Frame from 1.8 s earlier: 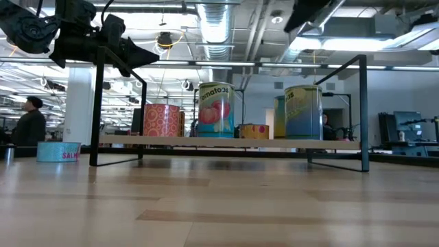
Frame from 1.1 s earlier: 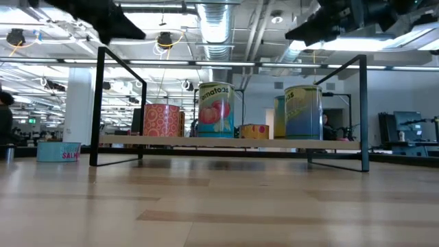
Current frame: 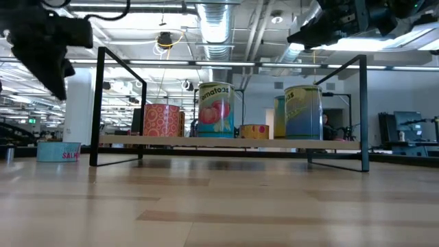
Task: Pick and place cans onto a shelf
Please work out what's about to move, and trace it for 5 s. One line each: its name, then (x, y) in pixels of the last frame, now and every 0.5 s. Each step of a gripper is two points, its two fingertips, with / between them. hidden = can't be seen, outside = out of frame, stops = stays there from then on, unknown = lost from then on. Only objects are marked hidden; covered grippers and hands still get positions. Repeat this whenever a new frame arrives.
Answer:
light blue salmon can: (59, 152) (59, 152) (51, 152) (44, 152) (46, 116) (157, 43) (214, 33) (236, 64) (258, 95) (262, 108) (261, 117)
robot's left gripper: (62, 99)/(62, 99) (46, 124)/(41, 125) (49, 139)/(42, 144) (49, 154)/(46, 157) (14, 82)/(13, 81) outside (253, 33)/(253, 33) (274, 82)/(274, 82) (267, 93)/(267, 93) (271, 106)/(271, 106) (271, 112)/(271, 112)
robot's right gripper: (288, 39)/(288, 39) (288, 38)/(288, 38) (289, 37)/(289, 37) (289, 37)/(289, 37) (290, 36)/(290, 36) (299, 35)/(299, 35) (321, 14)/(321, 14) (336, 7)/(336, 8) stops

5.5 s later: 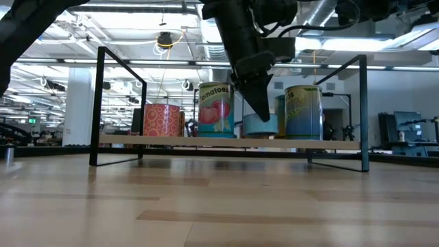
robot's left gripper: (266, 119)/(266, 119) (265, 119)/(265, 120) (275, 75)/(276, 75) (242, 21)/(242, 21) (178, 6)/(178, 6) (151, 23)/(151, 23) (141, 33)/(141, 33) (128, 49)/(128, 49) (122, 62)/(122, 62) (122, 69)/(122, 69) (124, 81)/(124, 81)
robot's right gripper: (337, 10)/(337, 10) (337, 10)/(337, 10) (337, 10)/(337, 10) (331, 12)/(331, 12) (320, 5)/(320, 5) (326, 30)/(326, 30) (335, 42)/(335, 42) (338, 50)/(338, 50) (336, 66)/(336, 66) (335, 69)/(335, 69) (333, 77)/(333, 78)

